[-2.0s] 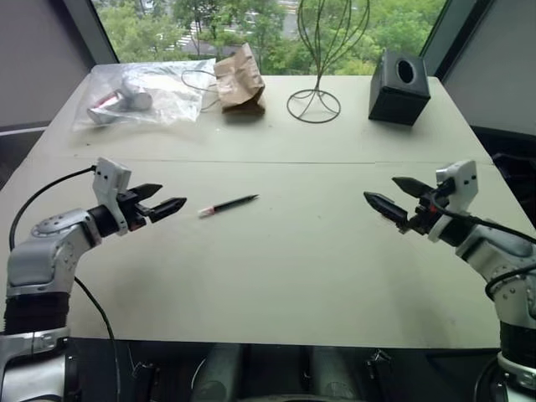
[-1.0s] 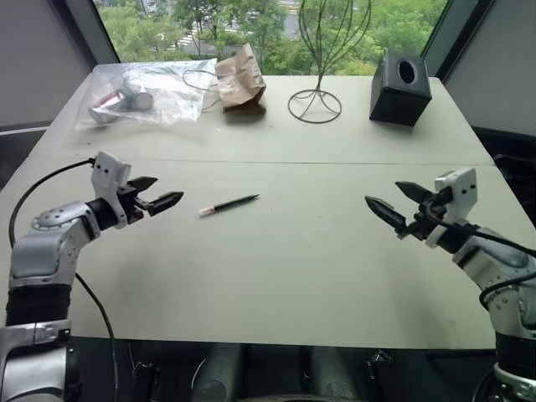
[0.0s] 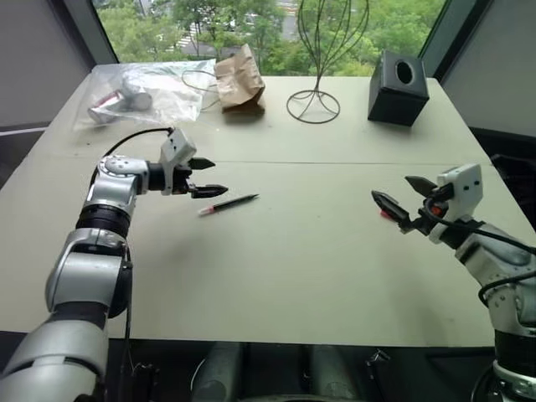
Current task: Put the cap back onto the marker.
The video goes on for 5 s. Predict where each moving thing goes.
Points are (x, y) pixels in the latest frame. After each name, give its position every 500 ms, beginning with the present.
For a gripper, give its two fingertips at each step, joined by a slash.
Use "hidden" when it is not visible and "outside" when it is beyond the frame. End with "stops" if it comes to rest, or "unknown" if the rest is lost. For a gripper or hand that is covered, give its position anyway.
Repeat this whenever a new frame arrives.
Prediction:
black marker: (229, 205) (229, 205) (229, 205) (232, 202) (237, 193) (244, 193) (249, 198) (250, 195) (248, 192) (243, 199) (235, 211)
red marker cap: (388, 214) (388, 214) (388, 214) (388, 214) (388, 214) (384, 213) (379, 211) (370, 211) (358, 220) (354, 233) (351, 243)
left gripper: (216, 164)/(229, 189) (232, 185)/(241, 209) (234, 192)/(242, 214) (238, 197)/(241, 203) (243, 188)/(245, 193) (249, 189)/(252, 195) (254, 193)/(256, 200) (255, 190)/(256, 197) (254, 187)/(256, 194) (249, 194)/(250, 201) (240, 207)/(242, 214)
right gripper: (405, 177)/(371, 191) (412, 181)/(378, 194) (408, 179)/(373, 192) (412, 179)/(378, 192) (435, 181)/(402, 200) (415, 192)/(387, 212) (395, 198)/(372, 217) (372, 206)/(364, 216) (354, 204)/(350, 211) (360, 207)/(354, 215) (376, 218)/(364, 231)

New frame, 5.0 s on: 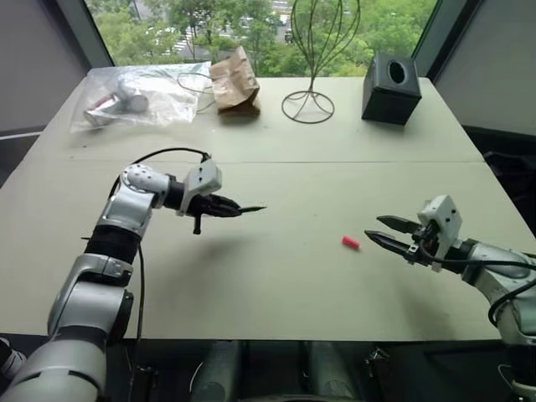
black marker: (235, 211) (235, 218) (237, 221) (239, 224) (258, 210) (274, 210) (282, 211) stops
red marker cap: (351, 243) (351, 242) (350, 241) (349, 241) (342, 214) (331, 215) (321, 219) (320, 219) stops
left gripper: (240, 207)/(242, 214) (240, 214)/(242, 221) (243, 217)/(244, 224) (245, 220)/(245, 227) (263, 207)/(264, 214) (279, 206)/(279, 213) (288, 209)/(288, 216) stops
right gripper: (376, 218)/(364, 231) (369, 225)/(359, 237) (360, 233)/(352, 242) (353, 240)/(347, 245) (346, 211)/(341, 219) (334, 211)/(330, 220) (325, 216)/(320, 224) (323, 216)/(319, 224) stops

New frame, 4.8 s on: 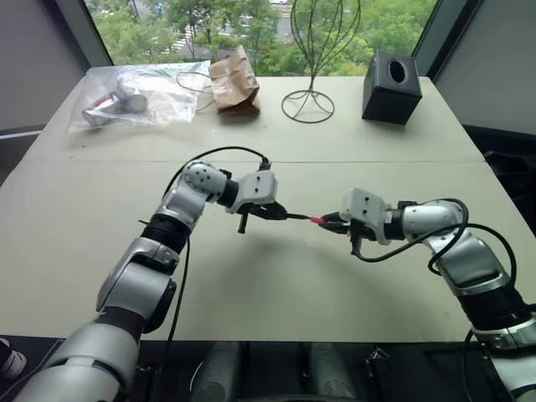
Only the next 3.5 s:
black marker: (281, 215) (281, 213) (281, 211) (281, 211) (282, 211) (258, 207) (226, 204) (193, 202)
red marker cap: (317, 220) (313, 217) (309, 214) (308, 214) (307, 213) (280, 206) (243, 195) (205, 184)
left gripper: (287, 212)/(287, 219) (287, 210)/(287, 216) (287, 208)/(286, 214) (286, 208)/(286, 215) (286, 208)/(285, 214) (260, 204)/(263, 210) (225, 200)/(237, 206) (189, 196)/(211, 202)
right gripper: (322, 216)/(318, 224) (316, 213)/(313, 221) (311, 209)/(308, 217) (310, 210)/(307, 218) (316, 205)/(314, 230) (337, 189)/(330, 218) (352, 171)/(334, 193) (366, 152)/(338, 168)

